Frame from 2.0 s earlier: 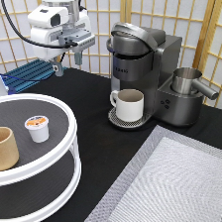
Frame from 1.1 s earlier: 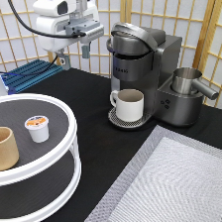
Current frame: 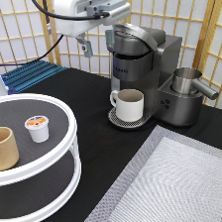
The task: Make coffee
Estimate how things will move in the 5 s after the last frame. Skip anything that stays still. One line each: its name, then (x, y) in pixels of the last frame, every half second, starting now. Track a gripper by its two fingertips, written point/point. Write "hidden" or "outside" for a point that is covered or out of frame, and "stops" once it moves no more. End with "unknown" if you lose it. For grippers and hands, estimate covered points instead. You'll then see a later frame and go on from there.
gray coffee maker lid with silver handle: (135, 39) (135, 39) (136, 34) (137, 30) (138, 26) (139, 24) stops

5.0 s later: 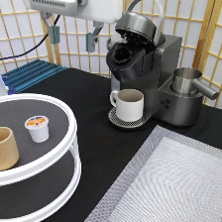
white coffee pod with orange label: (38, 129) (38, 129) (38, 129) (38, 129) (38, 129) (38, 129) (38, 129) (38, 129) (37, 125) (41, 109) (44, 92)
gripper: outside outside outside outside/(17, 3) outside/(22, 16) (20, 7)/(21, 25) (26, 10)/(27, 28) (28, 13)/(29, 30) (27, 12)/(28, 30) (27, 16)/(27, 26) outside/(24, 8)

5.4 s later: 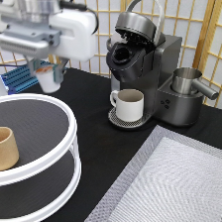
white coffee pod with orange label: (48, 78) (66, 66) (82, 55) (91, 45) (102, 40) (110, 42) (116, 45) (118, 48) (118, 51) stops
gripper: outside outside outside outside outside outside outside outside outside outside/(127, 1) outside/(129, 0)

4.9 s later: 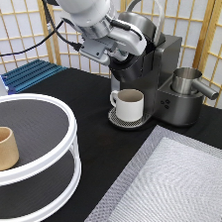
gripper: outside/(128, 1) outside outside outside outside/(134, 1) outside/(133, 4) outside/(136, 7) outside/(137, 10) outside/(137, 7) outside outside

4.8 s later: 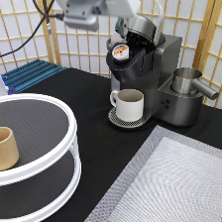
white coffee pod with orange label: (121, 53) (121, 53) (121, 53) (122, 53) (125, 52) (127, 53) (130, 53) stops
gray coffee maker lid with silver handle: (139, 24) (139, 24) (139, 24) (138, 25) (137, 27) (137, 30) (136, 33) stops
gripper: outside outside outside outside outside outside outside/(129, 11) outside outside outside outside

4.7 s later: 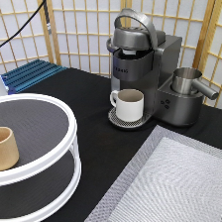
gray coffee maker lid with silver handle: (136, 33) (136, 33) (135, 37) (135, 41) (135, 43) stops
gripper: outside outside outside outside outside outside/(131, 9) outside/(129, 24) outside/(130, 9) outside outside outside

